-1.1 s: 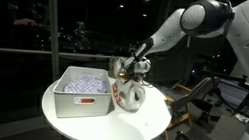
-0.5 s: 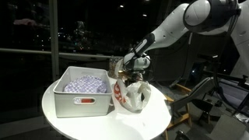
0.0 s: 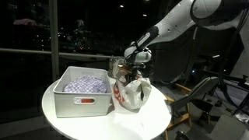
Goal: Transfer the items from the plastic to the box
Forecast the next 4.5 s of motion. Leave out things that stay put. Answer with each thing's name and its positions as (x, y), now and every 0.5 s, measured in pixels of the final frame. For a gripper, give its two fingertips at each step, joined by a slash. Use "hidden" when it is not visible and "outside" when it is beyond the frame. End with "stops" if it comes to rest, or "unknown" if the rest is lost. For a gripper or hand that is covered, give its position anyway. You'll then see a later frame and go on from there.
pink cloth: hidden (126, 87) (123, 81) (119, 74) (113, 70) (102, 74) (91, 78) (87, 82) (83, 85) (80, 87)
black bowl: hidden (133, 83) (130, 75) (126, 66) (121, 61) (109, 64) (98, 67) (95, 73) (92, 80) (89, 85)
white plastic bag: (131, 88) (129, 85) (129, 86) (129, 87) (129, 87) (128, 85) stops
gripper: (131, 88)/(130, 88) (129, 77)/(128, 76) (125, 67)/(124, 66) (117, 60)/(116, 59) (111, 51)/(110, 49) (97, 46)/(95, 45) (86, 65)/(83, 64) (90, 67)/(80, 66) (110, 62)/(96, 60) (122, 61)/(109, 60)

